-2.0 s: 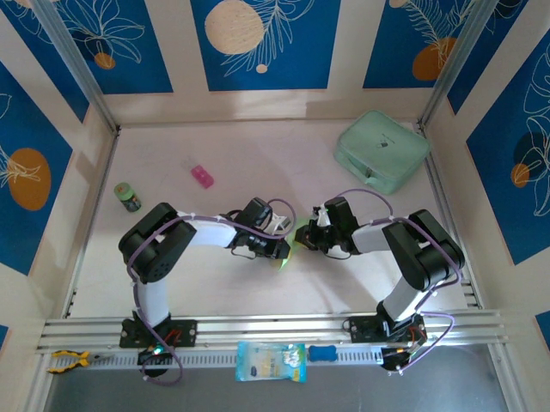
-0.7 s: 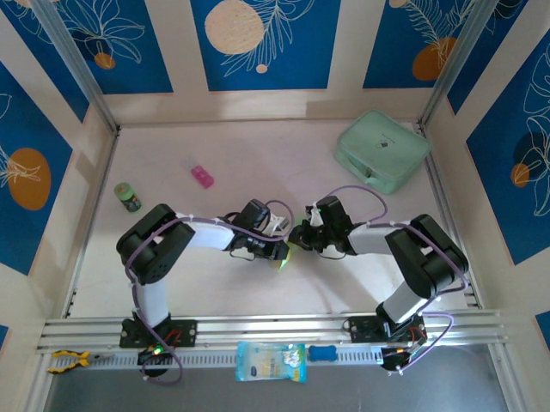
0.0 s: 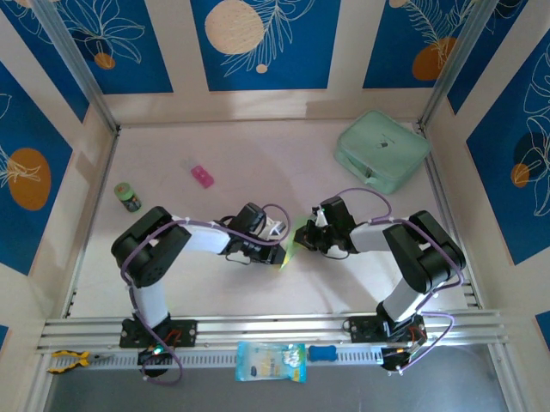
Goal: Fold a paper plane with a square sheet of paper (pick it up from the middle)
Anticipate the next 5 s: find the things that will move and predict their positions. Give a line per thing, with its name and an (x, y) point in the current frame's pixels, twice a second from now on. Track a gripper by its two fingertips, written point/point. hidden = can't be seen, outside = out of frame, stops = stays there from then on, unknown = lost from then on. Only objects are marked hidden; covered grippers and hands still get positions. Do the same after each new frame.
robot's left gripper: (285, 262)/(285, 262) (284, 263)/(284, 263) (283, 265)/(283, 265) (281, 267)/(281, 267) (275, 273)/(275, 273) (286, 250)/(287, 250) (300, 249)/(301, 250) (298, 256)/(298, 256) (293, 261)/(293, 261) (283, 266)/(283, 266) (273, 272)/(273, 272)

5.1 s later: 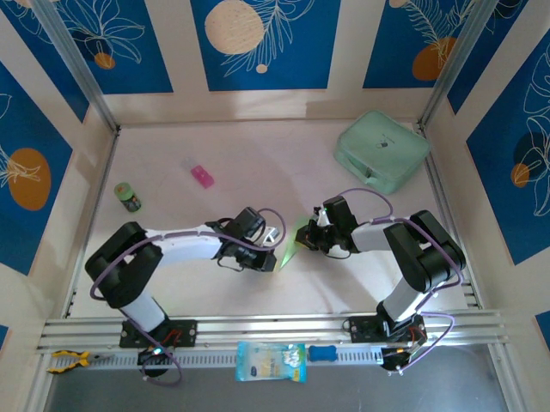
robot's left gripper: (274, 269)/(274, 269) (294, 248)/(294, 248) (292, 251)/(292, 251) stops
robot's right gripper: (297, 239)/(298, 240) (296, 239)/(298, 240) (303, 235)/(304, 236) (299, 234)/(300, 235) (310, 227)/(312, 228) (320, 221)/(321, 222) (304, 228)/(305, 230) (319, 217)/(321, 218) (314, 215)/(316, 216) (302, 230)/(304, 232) (303, 229)/(305, 230)

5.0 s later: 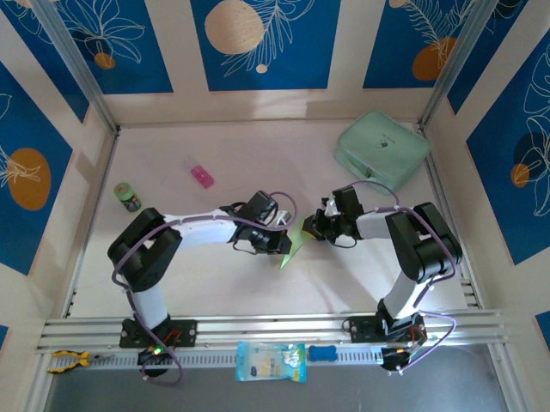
robot's left gripper: (289, 253)/(290, 253) (286, 261)/(286, 262) (282, 262)/(282, 262) (302, 243)/(302, 243) (297, 254)/(297, 254) (298, 252)/(298, 252) (296, 249)/(296, 249) (277, 236)/(279, 236) (279, 245)/(282, 244) (282, 245)/(286, 245) (285, 245)/(290, 244)
robot's right gripper: (303, 229)/(305, 230) (303, 229)/(305, 230) (304, 229)/(305, 230) (304, 229)/(306, 230) (304, 229)/(306, 230) (304, 229)/(306, 230) (304, 229)/(306, 230) (303, 222)/(308, 225) (310, 237)/(315, 242) (307, 238)/(313, 242) (306, 241)/(311, 245)

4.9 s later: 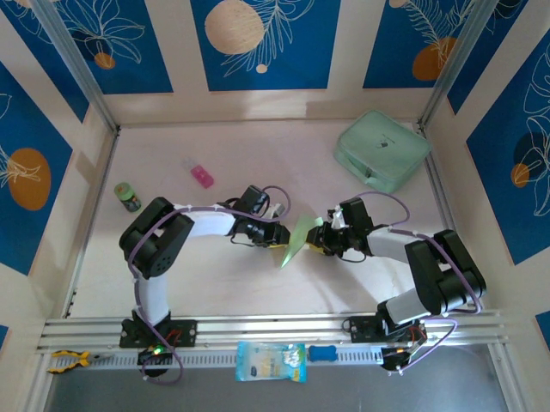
green paper plane: (299, 236) (300, 236) (300, 236) (300, 236) (299, 237) (293, 235) (273, 230) (256, 233) stops
robot's left gripper: (285, 245)/(290, 244) (287, 247)/(292, 246) (289, 248)/(294, 248) (291, 248)/(295, 248) (289, 249)/(295, 249) (295, 252)/(295, 252) (263, 233)/(263, 233) (252, 242)/(252, 242) (251, 244)/(253, 244) stops

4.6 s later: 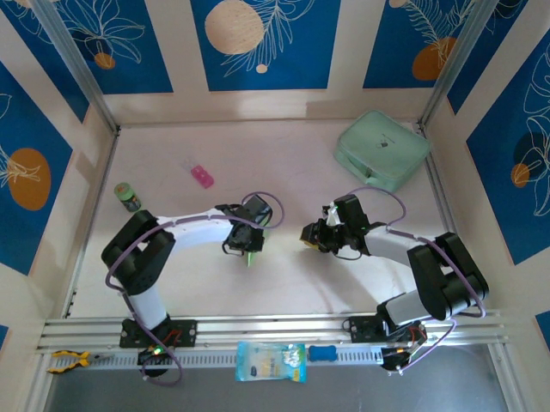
robot's left gripper: (250, 246)/(254, 246) (250, 246)/(256, 247) (250, 246)/(259, 247) (249, 247)/(260, 247) (246, 247)/(260, 247) (237, 233)/(255, 233) (176, 214)/(208, 209) (143, 211)/(175, 205) (152, 202)/(183, 200) (158, 193)/(189, 193) (157, 198)/(187, 197)
robot's right gripper: (301, 238)/(306, 241) (300, 237)/(305, 240) (302, 234)/(306, 238) (303, 234)/(308, 238) (307, 232)/(312, 235) (325, 211)/(336, 216) (358, 203)/(377, 205) (355, 197)/(372, 197) (351, 194)/(369, 193) (347, 191)/(374, 190) (347, 191)/(374, 190)

